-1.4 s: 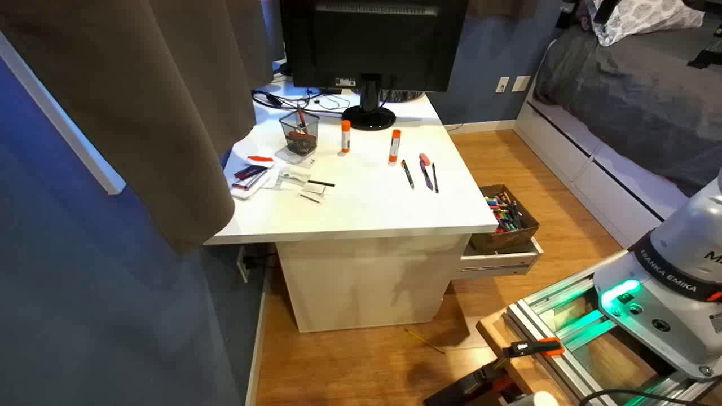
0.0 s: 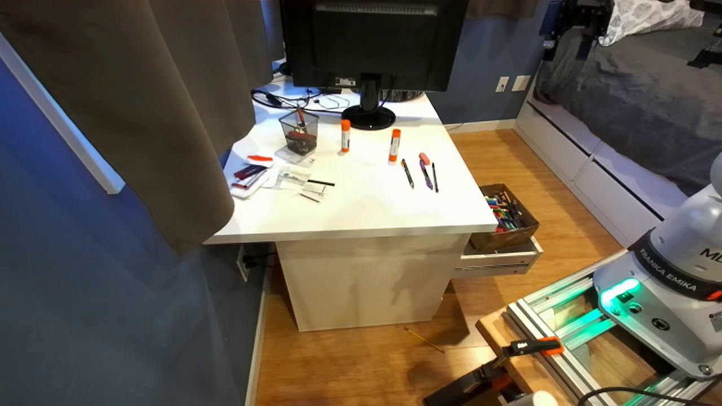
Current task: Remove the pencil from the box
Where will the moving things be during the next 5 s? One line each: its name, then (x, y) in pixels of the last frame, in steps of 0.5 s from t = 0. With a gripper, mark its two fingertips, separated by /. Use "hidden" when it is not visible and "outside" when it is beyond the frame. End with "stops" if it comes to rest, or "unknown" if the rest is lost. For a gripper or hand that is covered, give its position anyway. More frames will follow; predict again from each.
gripper: (581, 59)/(550, 61) (549, 103)/(521, 108) (542, 117)/(515, 122) (538, 117)/(512, 122) (525, 165)/(501, 165) (510, 185)/(488, 181) (509, 187)/(486, 184) (505, 201)/(482, 196) (506, 202)/(483, 197) (503, 211)/(483, 207) (497, 211)/(487, 209)

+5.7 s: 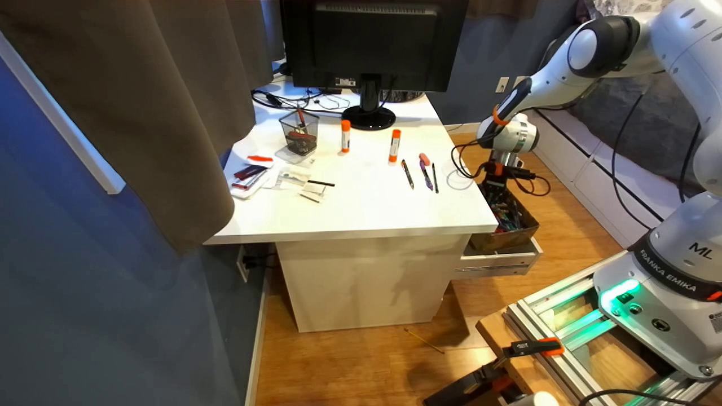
patterned pencil: (494, 217) (494, 217) (494, 216) (494, 215) (495, 210) (501, 203) (506, 196) (505, 193) (506, 191) (511, 186) (521, 169)
gripper: (489, 213)/(485, 212) (490, 213)/(487, 212) (497, 210)/(494, 209) (503, 207)/(500, 206) (505, 202)/(502, 201) (513, 194)/(510, 193) (518, 184)/(516, 182) (515, 178)/(513, 176) (515, 178)/(513, 177) (517, 169)/(515, 168) (528, 154)/(526, 153)

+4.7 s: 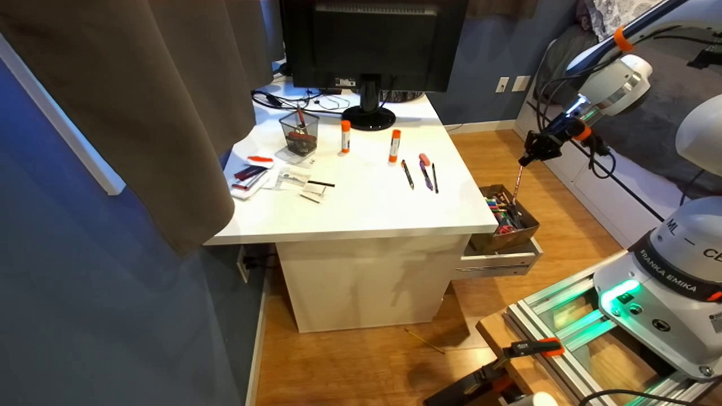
patterned pencil: (518, 184) (523, 162) (520, 149) (512, 140) (490, 136) (464, 133) (438, 129) (429, 143) (424, 156) (418, 161) (416, 164)
gripper: (523, 166)/(521, 164) (528, 146)/(527, 145) (511, 121)/(510, 119) (511, 120)/(510, 118) (499, 116)/(498, 114) (463, 107)/(461, 105) (442, 113)/(440, 111) (432, 130)/(429, 129) (428, 139)/(426, 139) (432, 142)/(419, 140) (448, 138)/(423, 135)

